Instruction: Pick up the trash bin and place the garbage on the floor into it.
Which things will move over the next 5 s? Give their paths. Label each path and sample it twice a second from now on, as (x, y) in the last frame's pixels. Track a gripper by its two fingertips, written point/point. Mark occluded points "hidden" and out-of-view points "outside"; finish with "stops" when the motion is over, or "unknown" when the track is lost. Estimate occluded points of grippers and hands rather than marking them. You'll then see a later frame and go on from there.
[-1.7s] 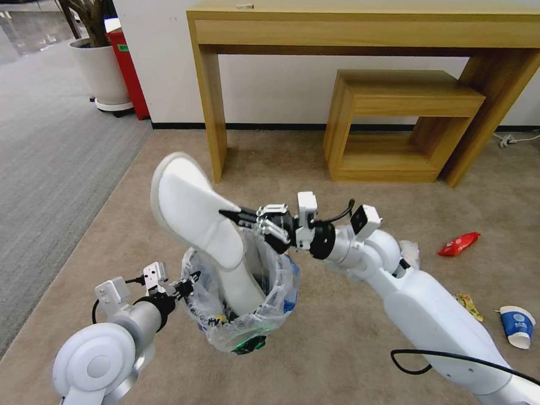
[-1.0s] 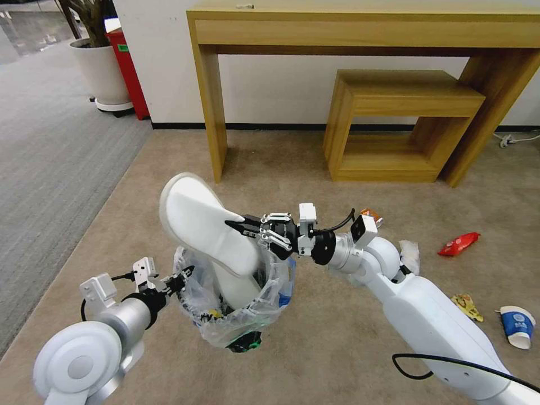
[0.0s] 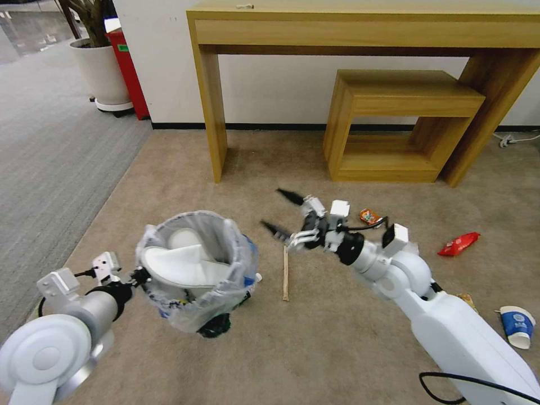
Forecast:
trash bin with plastic liner: (197, 272) (159, 267) (120, 262) (91, 258) (97, 259) (104, 260) (109, 262) (113, 262) (117, 262) (119, 263) (121, 264)
white slipper: (186, 267) (148, 264) (109, 261) (79, 259) (85, 260) (92, 260) (98, 262) (102, 262) (107, 262) (110, 263) (112, 264)
wooden stick: (285, 273) (285, 273) (285, 273) (286, 273) (291, 273) (296, 273) (308, 279) (312, 298) (317, 318) (319, 329) (320, 334)
plastic bottle with green label: (243, 291) (243, 291) (243, 291) (244, 291) (249, 291) (254, 291) (267, 299) (269, 321) (270, 344) (271, 356) (271, 362)
light blue face mask: hidden hidden hidden (208, 265) (212, 265) (217, 265) (228, 271) (227, 290) (226, 308) (225, 318) (225, 322)
robot's left gripper: (153, 263)/(153, 262) (93, 259)/(93, 259) (45, 265)/(45, 265) (44, 264)/(44, 263) (54, 263)/(54, 263) (57, 263)/(57, 263) (65, 265)/(66, 265) (69, 265)/(70, 265) (74, 264)/(75, 264) stops
robot's right gripper: (286, 189)/(268, 218) (389, 185)/(354, 196) (418, 213)/(380, 214) (406, 213)/(368, 215) (404, 214)/(366, 216) (400, 217)/(362, 218) (401, 216)/(364, 217) (402, 216)/(364, 217) (403, 215)/(366, 217) (382, 237)/(345, 238) (362, 297)/(328, 295)

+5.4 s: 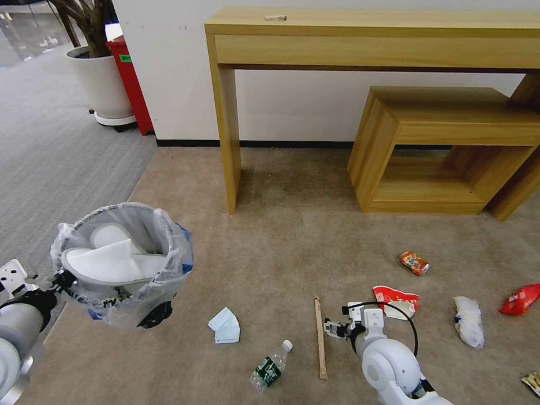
trash bin with plastic liner: (122, 264) (121, 265) (120, 265) (121, 266) (121, 265) (122, 264) (122, 263) (136, 267) (149, 272) (185, 286) (222, 303)
white slipper: (113, 264) (112, 265) (111, 265) (112, 265) (112, 265) (112, 264) (113, 263) (127, 266) (141, 269) (176, 282) (213, 298)
wooden stick: (321, 338) (321, 338) (321, 338) (321, 338) (321, 338) (321, 338) (321, 338) (318, 303) (315, 269) (293, 216) (277, 190)
robot's left gripper: (78, 264)/(78, 264) (77, 266)/(77, 266) (75, 265)/(75, 265) (76, 266)/(76, 265) (76, 265)/(76, 265) (77, 265)/(77, 264) (78, 263)/(78, 263) (80, 264)/(80, 264) (104, 267)/(104, 266) (144, 275)/(145, 275) (185, 289)/(185, 289)
robot's right gripper: (360, 319)/(326, 319) (345, 326)/(314, 328) (342, 328)/(311, 331) (341, 336)/(314, 338) (332, 346)/(314, 348) (330, 353)/(314, 354) (325, 353)/(320, 354) (323, 352)/(323, 352) (318, 298)/(318, 298) (291, 245)/(290, 245) (271, 233)/(271, 233)

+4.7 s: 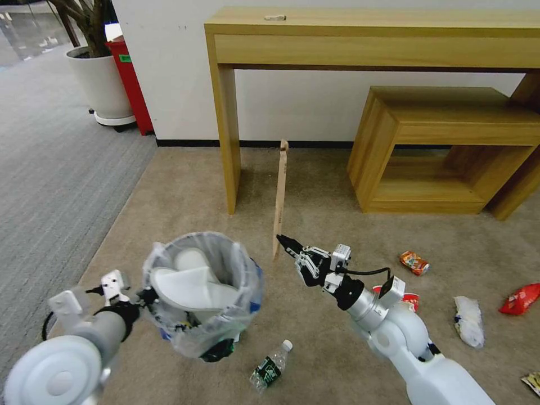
trash bin with plastic liner: (202, 294) (235, 309) (243, 309) (245, 308) (243, 307) (238, 301) (156, 258) (100, 256) (100, 256) (102, 257) (105, 259)
white slipper: (193, 290) (226, 304) (233, 304) (234, 303) (232, 303) (228, 297) (145, 257) (90, 258) (89, 257) (93, 259) (96, 260)
wooden stick: (280, 200) (274, 184) (256, 205) (252, 227) (243, 278) (235, 275) (150, 236) (92, 237) (91, 235) (94, 237) (97, 238)
robot's left gripper: (163, 282)/(163, 282) (194, 292)/(194, 292) (201, 291)/(202, 291) (202, 289)/(202, 289) (200, 289)/(200, 289) (195, 282)/(195, 282) (114, 251)/(115, 251) (54, 258)/(54, 258) (51, 256)/(52, 256) (51, 258)/(52, 257) (55, 259)/(56, 258)
robot's right gripper: (278, 238)/(278, 238) (267, 230)/(267, 230) (253, 245)/(253, 245) (258, 258)/(258, 258) (266, 248)/(259, 266) (276, 242)/(262, 280) (316, 221)/(287, 235) (328, 257)/(297, 258) (326, 329)/(293, 321) (302, 361)/(269, 353) (296, 370)/(263, 362)

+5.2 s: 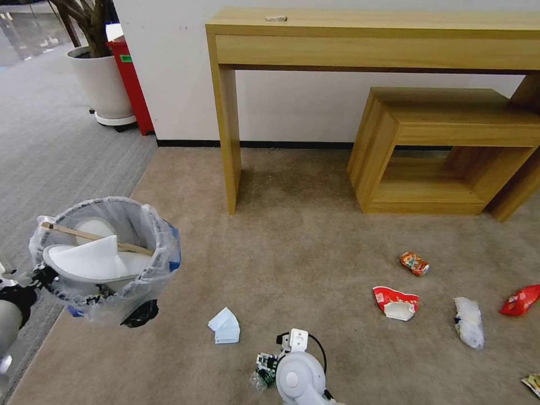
trash bin with plastic liner: (106, 260) (114, 262) (124, 265) (126, 267) (127, 267) (126, 267) (127, 267) (127, 267) (138, 269) (161, 277) (208, 299)
white slipper: (97, 261) (105, 262) (117, 265) (119, 267) (120, 267) (119, 267) (121, 267) (121, 266) (130, 268) (151, 275) (199, 295)
wooden stick: (98, 239) (106, 241) (118, 243) (119, 245) (120, 246) (119, 246) (121, 245) (121, 245) (131, 247) (154, 254) (202, 274)
plastic bottle with green label: (271, 366) (271, 366) (271, 366) (271, 366) (271, 366) (271, 366) (272, 367) (276, 369) (281, 334) (278, 281) (249, 259)
robot's left gripper: (58, 259)/(59, 259) (67, 260)/(67, 260) (78, 261)/(79, 261) (79, 264)/(80, 263) (79, 264)/(80, 264) (80, 264)/(80, 264) (80, 264)/(81, 264) (80, 264)/(81, 264) (84, 262)/(84, 262) (116, 268)/(117, 268) (167, 286)/(167, 286)
robot's right gripper: (295, 367)/(262, 358) (297, 351)/(264, 342) (312, 329)/(280, 327) (302, 345)/(271, 341) (293, 353)/(263, 347) (294, 357)/(264, 350) (295, 356)/(269, 351) (289, 356)/(278, 354) (290, 328)/(284, 327) (291, 256)/(285, 256) (249, 221)/(244, 225)

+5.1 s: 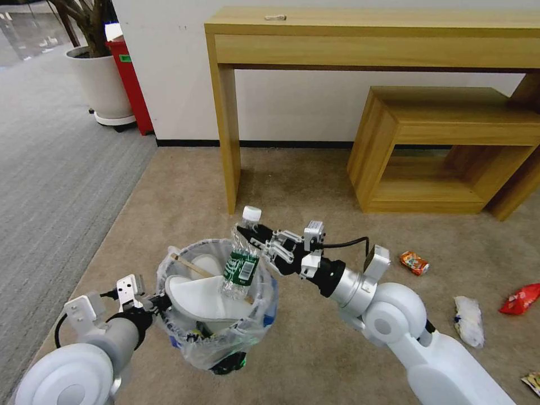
trash bin with plastic liner: (218, 304) (222, 300) (186, 287) (145, 273) (117, 267) (110, 268) (113, 270) (117, 272) (125, 275) (130, 277) (133, 279)
white slipper: (208, 299) (212, 295) (183, 288) (149, 278) (123, 273) (116, 275) (119, 277) (122, 279) (131, 281) (135, 283) (138, 285)
wooden stick: (212, 278) (216, 273) (190, 262) (156, 249) (129, 244) (122, 244) (124, 246) (128, 249) (136, 251) (140, 253) (142, 255)
plastic bottle with green label: (243, 255) (244, 267) (215, 276) (176, 266) (151, 260) (145, 260) (147, 262) (150, 264) (157, 267) (161, 269) (163, 270)
light blue face mask: hidden hidden (224, 326) (224, 326) (224, 326) (236, 326) (256, 326) (272, 326) stops
robot's left gripper: (174, 287)/(174, 287) (177, 282)/(178, 281) (148, 273)/(149, 273) (103, 260)/(103, 259) (60, 259)/(60, 259) (65, 261)/(66, 261) (64, 263)/(65, 262) (67, 265)/(67, 265) (79, 268)/(80, 268) (82, 269)/(82, 269) (86, 271)/(86, 271)
robot's right gripper: (246, 225)/(241, 229) (248, 233)/(239, 241) (291, 208)/(265, 221) (388, 208)/(353, 208) (403, 221)/(366, 217) (401, 224)/(364, 219) (390, 231)/(354, 227) (316, 272)/(288, 284) (276, 278)/(256, 302) (275, 293)/(252, 310) (287, 311)/(262, 323)

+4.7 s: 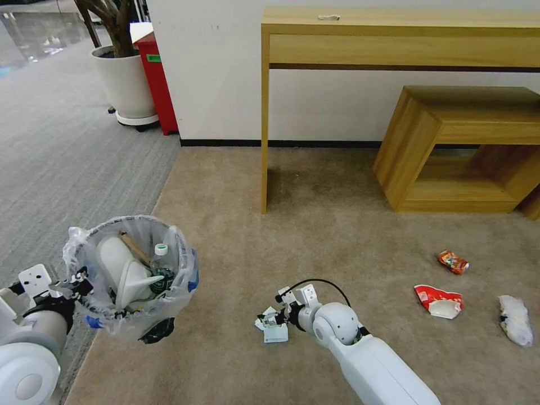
trash bin with plastic liner: (132, 278) (133, 279) (137, 280) (139, 281) (139, 281) (141, 280) (162, 280) (194, 289) (228, 300) (242, 305) (240, 303)
white slipper: (137, 284) (138, 285) (142, 286) (144, 287) (144, 287) (146, 287) (164, 286) (192, 295) (222, 305) (235, 310) (234, 307)
wooden stick: (142, 255) (143, 255) (146, 257) (148, 257) (148, 257) (151, 257) (171, 256) (202, 265) (235, 277) (250, 283) (250, 281)
plastic bottle with green label: (162, 270) (164, 271) (167, 273) (169, 273) (169, 273) (171, 273) (190, 274) (220, 284) (251, 296) (266, 301) (265, 300)
light blue face mask: (272, 326) (272, 326) (272, 326) (272, 326) (272, 326) (275, 318) (283, 273) (265, 255) (240, 246) (229, 254) (227, 262)
robot's left gripper: (85, 270)/(85, 270) (86, 271)/(87, 271) (92, 272)/(93, 272) (94, 273)/(94, 272) (94, 273)/(94, 272) (95, 272)/(95, 272) (117, 268)/(117, 268) (149, 271)/(149, 271) (191, 281)/(192, 281) (205, 284)/(205, 284) (200, 280)/(200, 280)
robot's right gripper: (283, 303)/(259, 316) (284, 315)/(260, 327) (288, 320)/(267, 340) (287, 322)/(267, 342) (286, 325)/(274, 337) (285, 320)/(285, 320) (294, 268)/(294, 268) (281, 239)/(281, 240) (250, 236)/(250, 236) (239, 243)/(239, 244) (246, 239)/(236, 258)

